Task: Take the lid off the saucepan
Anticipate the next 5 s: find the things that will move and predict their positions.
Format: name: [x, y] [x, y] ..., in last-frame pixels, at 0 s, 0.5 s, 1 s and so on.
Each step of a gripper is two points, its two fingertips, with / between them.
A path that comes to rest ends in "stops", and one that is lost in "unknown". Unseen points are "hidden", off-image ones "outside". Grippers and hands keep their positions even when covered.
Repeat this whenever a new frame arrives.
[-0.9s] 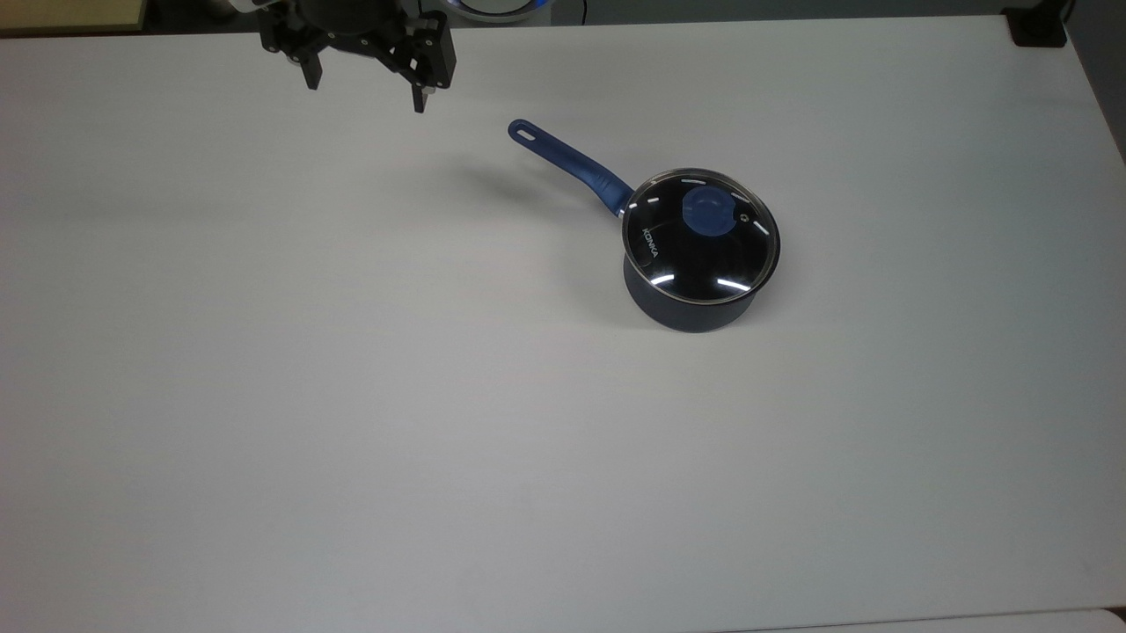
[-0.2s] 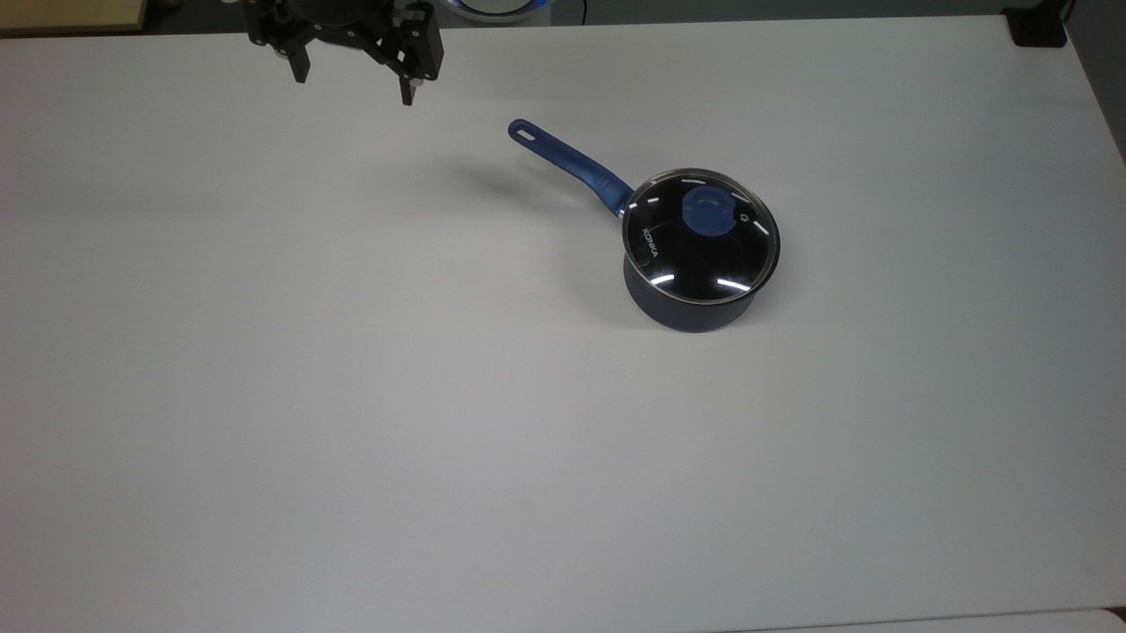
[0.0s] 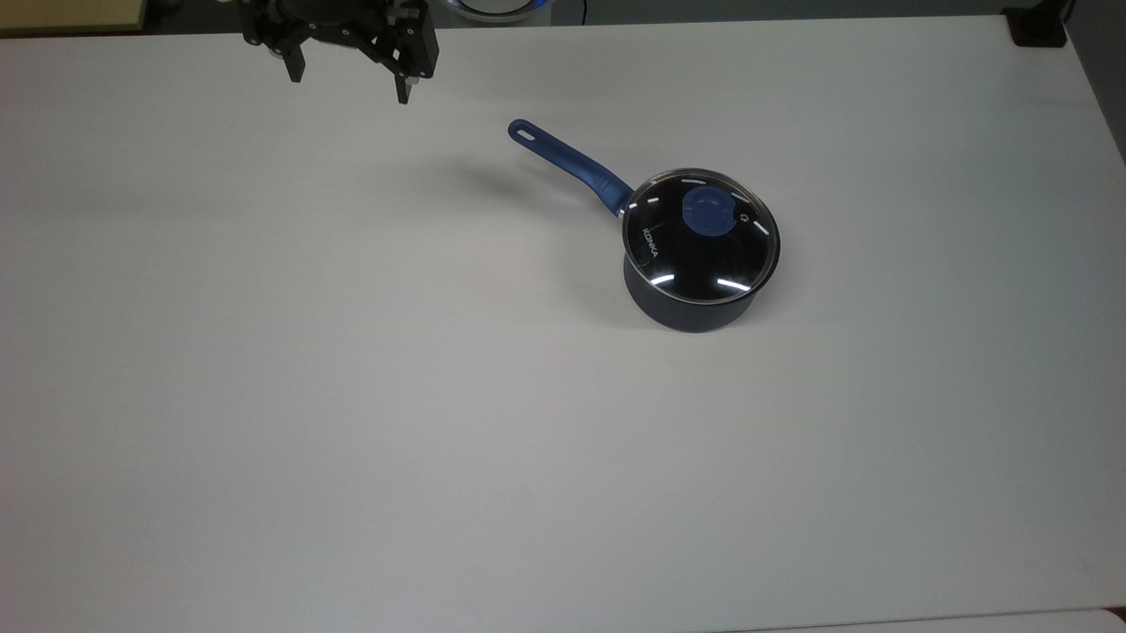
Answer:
glass lid with blue knob: [700, 236] [700, 236] [700, 236] [700, 236] [700, 236] [700, 236] [700, 236] [693, 234] [691, 229] [618, 217] [437, 242]
gripper: [304, 75]/[401, 95] [313, 77]/[409, 95] [336, 81]/[433, 96] [507, 99]/[604, 104] [653, 190]/[740, 190] [680, 197]/[761, 195] [671, 211]/[741, 210] [681, 213]/[731, 212] [678, 202]/[731, 202] [596, 185]/[654, 190] [409, 210]/[463, 222]

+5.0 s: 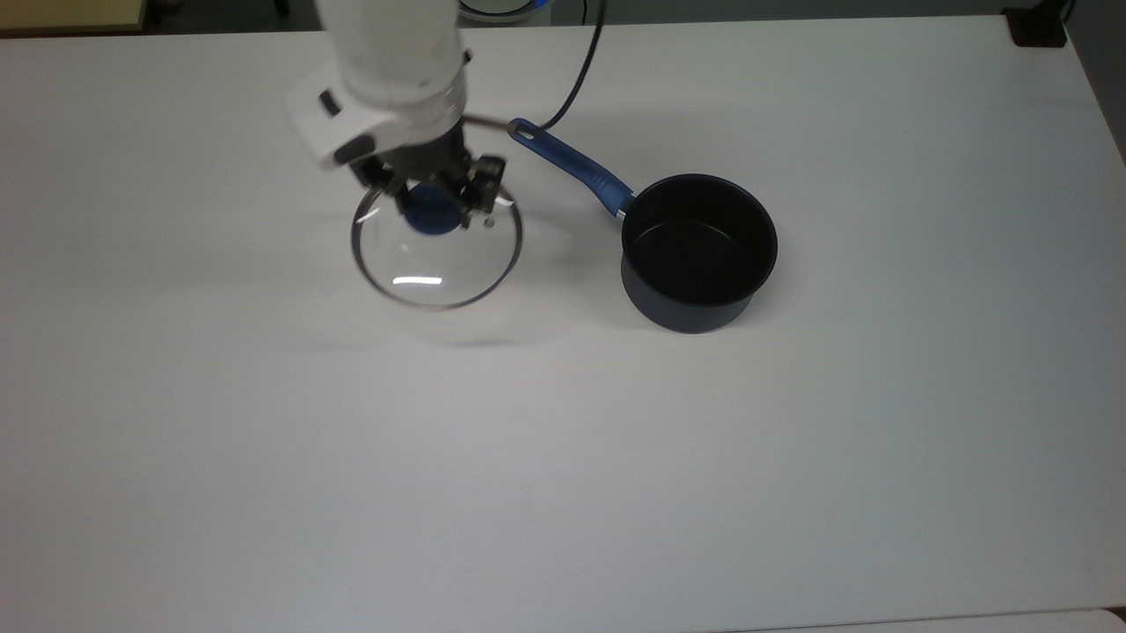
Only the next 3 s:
glass lid with blue knob: [436, 239] [442, 310] [449, 325] stops
gripper: [411, 207]/[466, 219] [418, 283]/[467, 295] [428, 300]/[475, 312] [425, 299]/[479, 313] [410, 269]/[489, 288] [392, 100]/[483, 119] [397, 61]/[491, 79]

